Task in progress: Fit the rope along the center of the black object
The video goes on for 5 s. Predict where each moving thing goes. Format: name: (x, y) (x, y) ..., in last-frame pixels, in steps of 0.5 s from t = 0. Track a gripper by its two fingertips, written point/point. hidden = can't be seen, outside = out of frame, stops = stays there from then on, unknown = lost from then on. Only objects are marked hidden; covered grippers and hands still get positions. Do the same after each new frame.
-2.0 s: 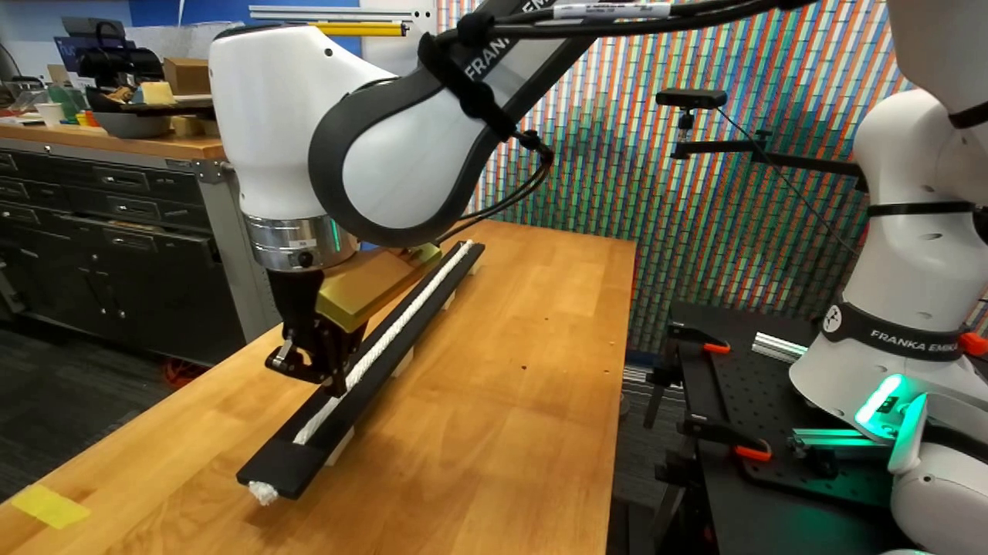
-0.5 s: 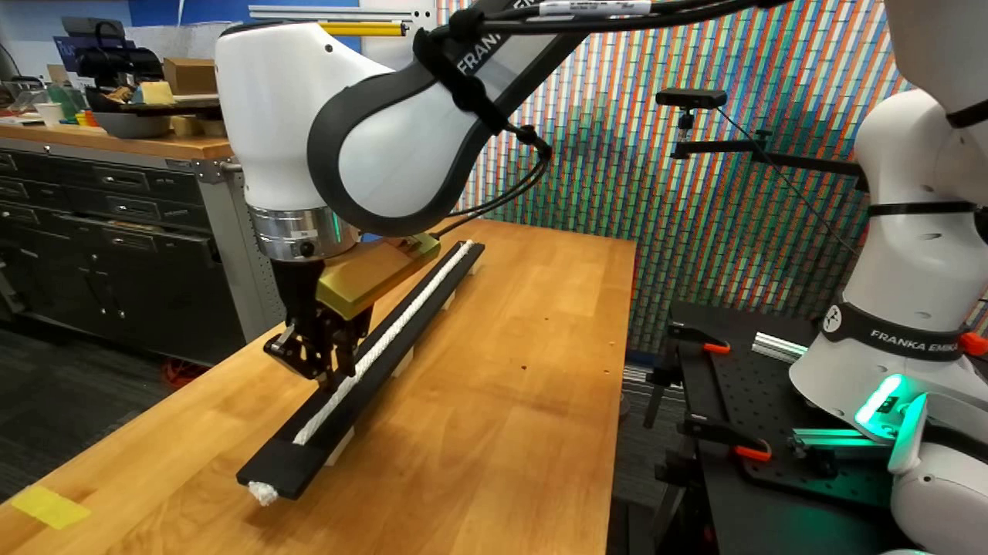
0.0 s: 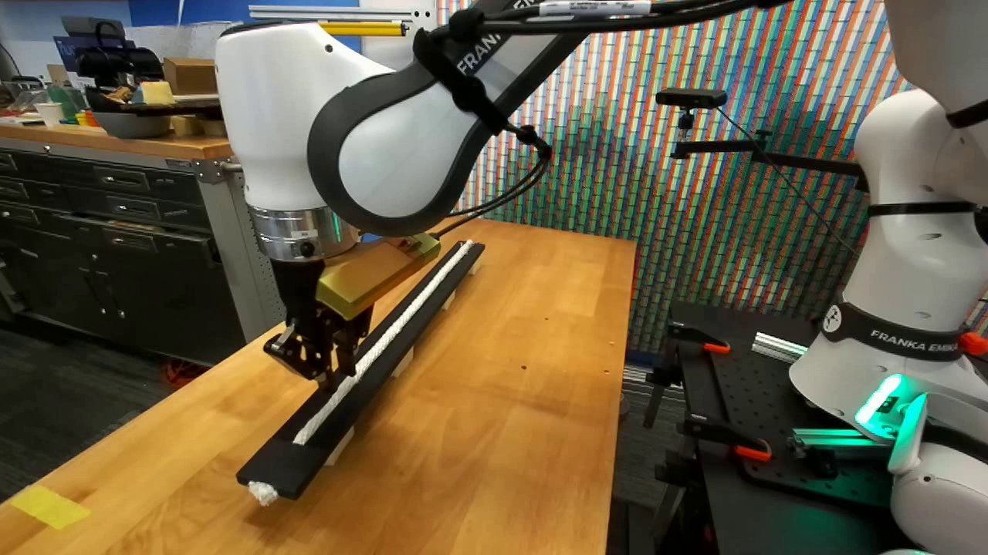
gripper: (348, 372)/(330, 388) (362, 351)/(317, 391) (349, 359)/(319, 385) (338, 378)/(338, 378) (346, 383)/(345, 384) (345, 382)/(344, 382) (345, 380)/(345, 381) (346, 380)/(345, 380) (350, 366)/(349, 366) (368, 346)/(368, 347) (360, 339)/(360, 340)

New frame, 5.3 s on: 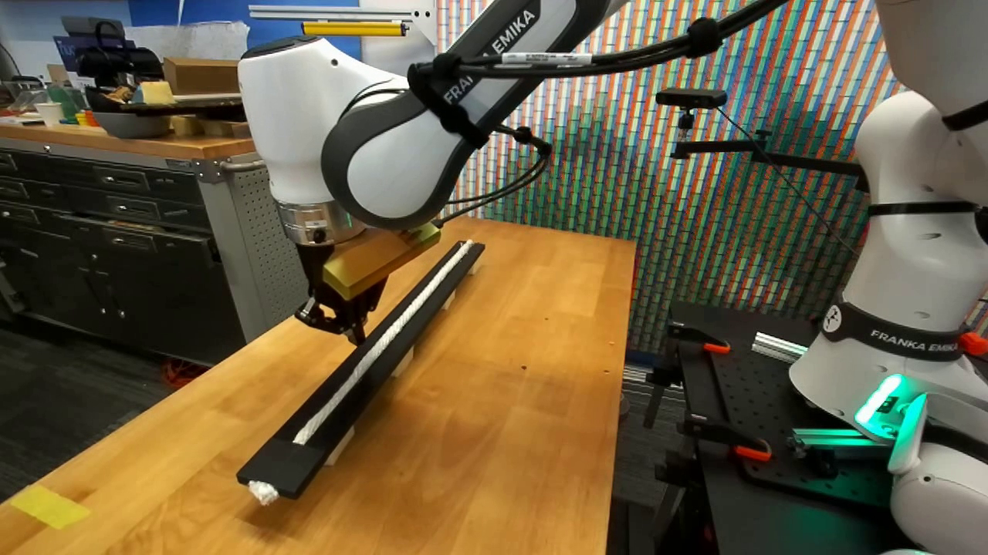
gripper: (358, 340)/(358, 341) (372, 350)/(372, 350) (374, 351)/(373, 352) (371, 351)/(371, 351) (371, 351)/(370, 351) (378, 336)/(377, 337) (389, 332)/(388, 333) (396, 328)/(396, 329) (399, 324)/(398, 324) (407, 313)/(407, 313) (409, 310)/(408, 310)

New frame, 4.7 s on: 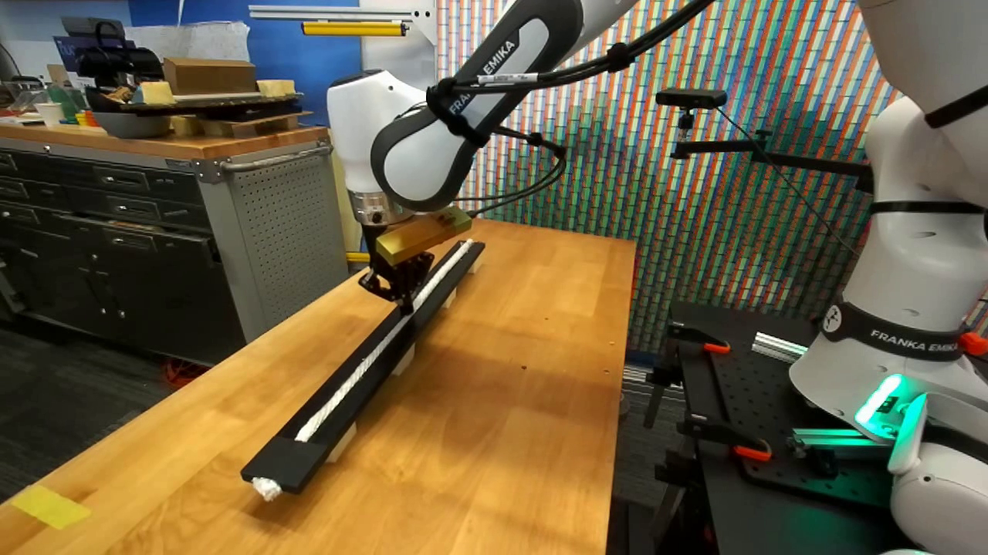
long black channel: (367, 365) (366, 362) (367, 361) (373, 359) (383, 351) stops
white rope: (366, 364) (364, 361) (365, 360) (371, 357) (382, 351) stops
gripper: (408, 311)/(408, 311) (408, 309)/(407, 309) (407, 306)/(406, 306) (414, 304)/(414, 304) (423, 297)/(422, 297) (426, 295)/(426, 295) (435, 290)/(435, 290) (433, 276)/(432, 277) (428, 275)/(428, 275) (433, 286)/(433, 287) (433, 286)/(432, 286)

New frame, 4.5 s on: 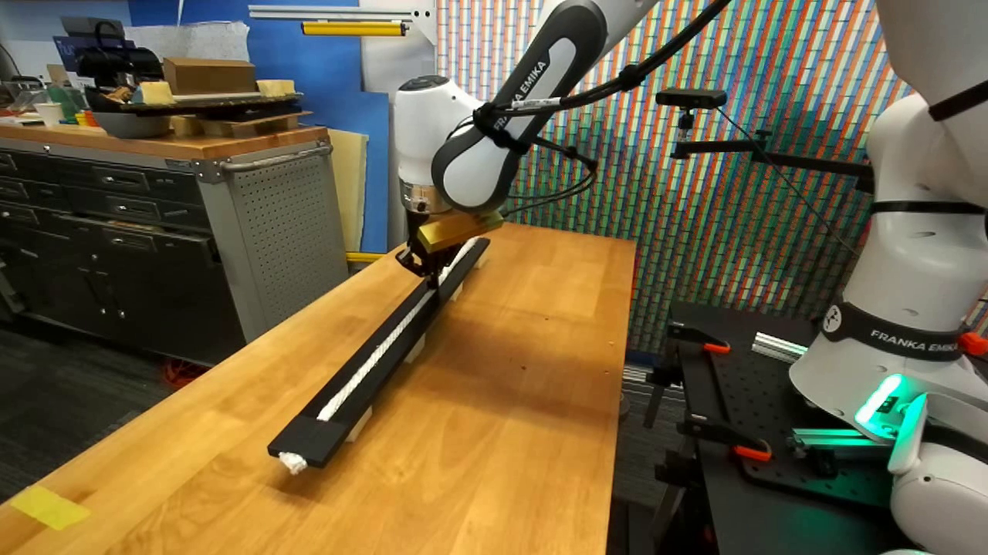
gripper: (433, 286)/(433, 287) (433, 286)/(432, 286) (436, 283)/(435, 283) (442, 276)/(441, 277) (443, 272)/(443, 273) (449, 266)/(449, 266) (453, 264)/(453, 264) (456, 261)/(456, 261) (464, 257)/(463, 257) (465, 254)/(465, 254) (460, 249)/(460, 249)

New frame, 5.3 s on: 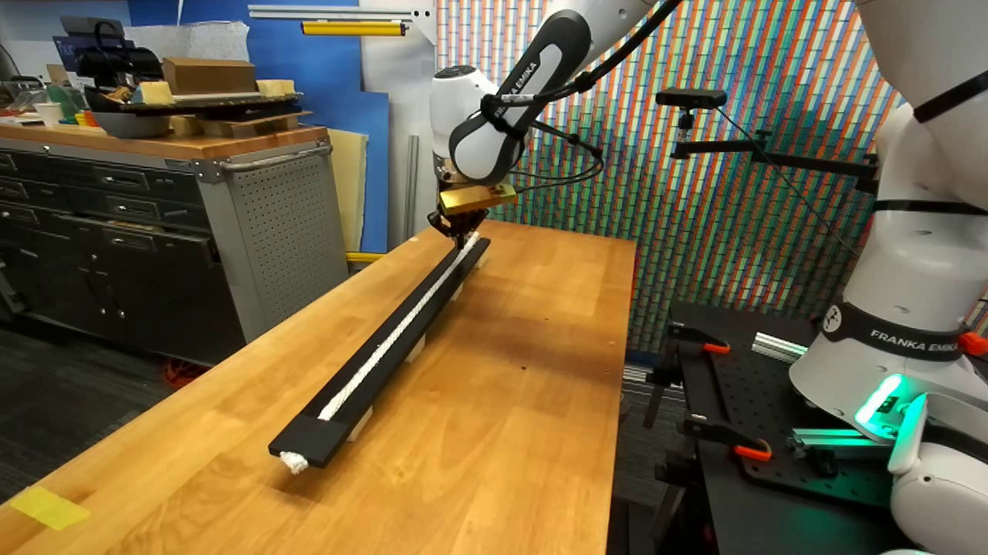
gripper: (460, 247)/(459, 247) (465, 253)/(465, 253) (465, 253)/(465, 253) (466, 251)/(466, 251) (468, 247)/(468, 247) (470, 244)/(470, 244) (472, 243)/(472, 244) (472, 244)/(472, 244) (470, 242)/(470, 242) (471, 236)/(471, 236) (476, 237)/(476, 237)

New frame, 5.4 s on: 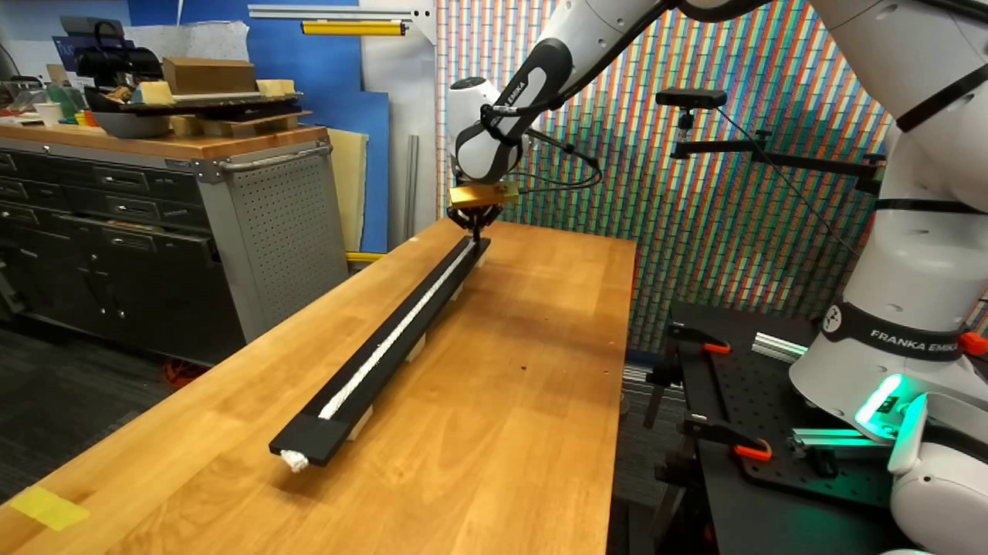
gripper: (477, 240)/(476, 240) (477, 240)/(476, 240) (474, 236)/(473, 236) (474, 234)/(474, 235) (474, 238)/(474, 238) (473, 239)/(473, 239) (463, 236)/(462, 236) (445, 225)/(445, 225) (439, 226)/(439, 227) (446, 237)/(445, 238) (495, 242)/(480, 259)

